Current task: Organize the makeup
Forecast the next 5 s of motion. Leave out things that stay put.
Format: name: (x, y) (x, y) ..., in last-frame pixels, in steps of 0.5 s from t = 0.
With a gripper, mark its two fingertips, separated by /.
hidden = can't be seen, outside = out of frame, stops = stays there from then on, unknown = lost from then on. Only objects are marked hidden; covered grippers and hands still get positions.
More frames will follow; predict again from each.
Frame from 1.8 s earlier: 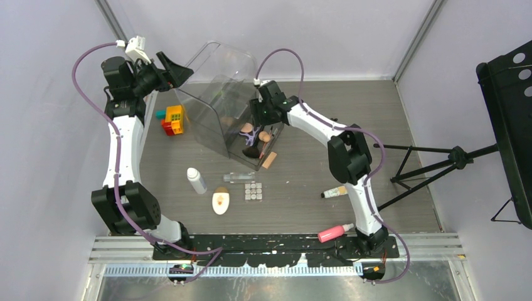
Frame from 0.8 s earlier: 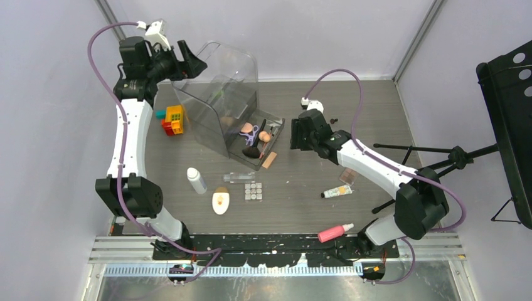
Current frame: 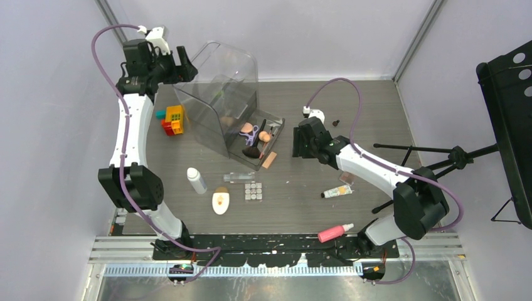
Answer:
clear drawer with makeup tools: (256, 139) (256, 139) (256, 139) (256, 139) (256, 139) (256, 139) (254, 138) (244, 133) (231, 127) stops
peach round makeup puff: (247, 128) (247, 128) (247, 128) (247, 128) (247, 128) (247, 128) (246, 127) (236, 122) (225, 117) (221, 115) (220, 114)
robot's left gripper: (176, 71)/(197, 70) (178, 79)/(197, 76) (174, 81)/(189, 77) (172, 83)/(184, 77) (175, 83)/(187, 77) stops
robot's right gripper: (295, 150)/(308, 150) (292, 150)/(305, 150) (291, 149)/(304, 150) (294, 148)/(307, 149) (292, 146)/(305, 148) (290, 150)/(301, 154) (282, 145)/(293, 149) (262, 136)/(272, 139) (247, 136)/(257, 138) (242, 133)/(251, 136) (254, 136)/(263, 139)

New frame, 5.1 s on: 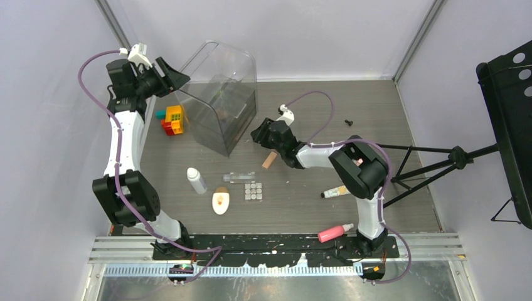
clear shallow drawer: (229, 116) (229, 116) (229, 116) (229, 116) (229, 116) (229, 116) (232, 118) (242, 123) (249, 126) (255, 128) (259, 130)
robot's right gripper: (253, 133)/(261, 135) (248, 118)/(252, 123) (245, 116)/(247, 121) (244, 118)/(246, 122) (243, 116)/(245, 120) (243, 116)/(243, 117) (246, 117)/(246, 118) (257, 122)/(257, 122) (264, 126)/(264, 127) (270, 130)/(270, 130) (276, 128)/(276, 129)

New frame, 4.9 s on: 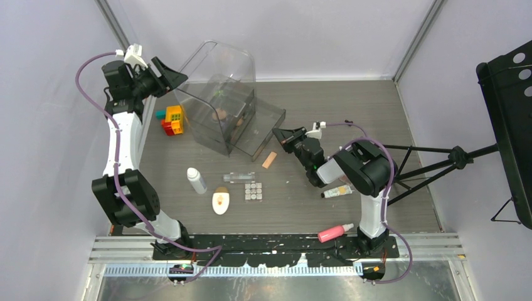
pink-brown rectangular palette: (349, 173) (349, 173) (349, 173) hidden (349, 173) (349, 173) (349, 173) (348, 172) (334, 153) (289, 122) (265, 123)
robot's right gripper: (275, 129)/(275, 129) (277, 127)/(278, 129) (283, 122)/(287, 128) (306, 125)/(316, 130) (333, 145)/(350, 153) (344, 156)/(362, 167) (345, 167)/(361, 177) (346, 168)/(358, 175) (331, 147)/(343, 152) (283, 114)/(296, 117) (260, 118)/(272, 123)

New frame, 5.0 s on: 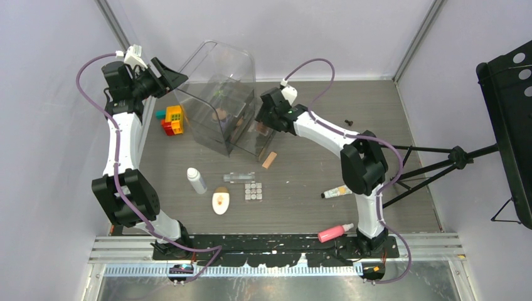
clear shallow drawer: (259, 130) (259, 130) (260, 131) (261, 132) (262, 133) (263, 134) (263, 136) (260, 146) stops
pink-brown rectangular palette: (263, 124) (258, 120) (259, 122) (261, 125) (264, 128) (266, 131) (269, 134) hidden (273, 147) stops
robot's right gripper: (259, 118)/(271, 123) (256, 111)/(266, 119) (254, 120)/(265, 128) (253, 117)/(266, 126) (255, 117)/(269, 120) (246, 156)/(254, 147) (253, 184)/(258, 170) (252, 178)/(258, 162) (268, 141)/(288, 137) (274, 142)/(292, 144) (281, 145)/(290, 147)

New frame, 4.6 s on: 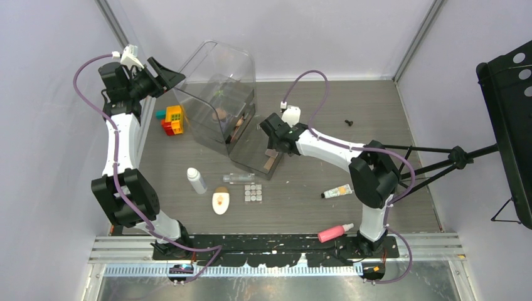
clear shallow drawer: (258, 147) (258, 147) (258, 150) (259, 143) (260, 134) (261, 128) (260, 125) (258, 124) (255, 126) (253, 126) (250, 125)
pink-brown rectangular palette: (273, 147) (273, 147) (271, 145) (271, 137) (272, 126) (270, 121) (268, 120) (265, 119) (262, 119) (258, 119) (254, 118)
robot's right gripper: (277, 144)/(292, 146) (281, 146)/(288, 148) (282, 147)/(285, 147) (289, 142)/(291, 143) (287, 127)/(289, 128) (284, 126)/(286, 127) (283, 126)/(285, 127) (278, 123)/(280, 125) (275, 125)/(277, 126) (272, 125)/(274, 126) (267, 122)/(269, 124)

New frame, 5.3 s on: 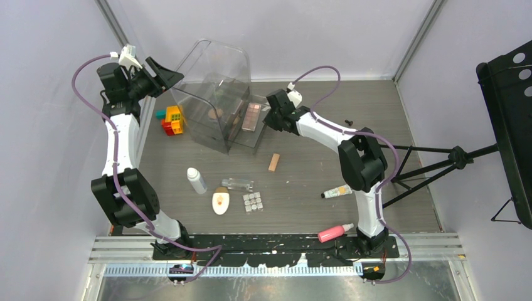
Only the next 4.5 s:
nine-pan eyeshadow palette: (253, 202) (253, 202) (253, 202) (253, 202) (253, 202) (253, 202) (253, 202) (254, 201) (258, 196) (270, 157)
robot's right gripper: (264, 121)/(266, 123) (257, 114)/(267, 121) (272, 110)/(293, 116) (259, 152)/(282, 150) (240, 201)/(262, 193) (243, 203)/(265, 194) (243, 203)/(264, 195) (246, 204)/(263, 199) (250, 199)/(267, 194) (265, 157)/(283, 156)

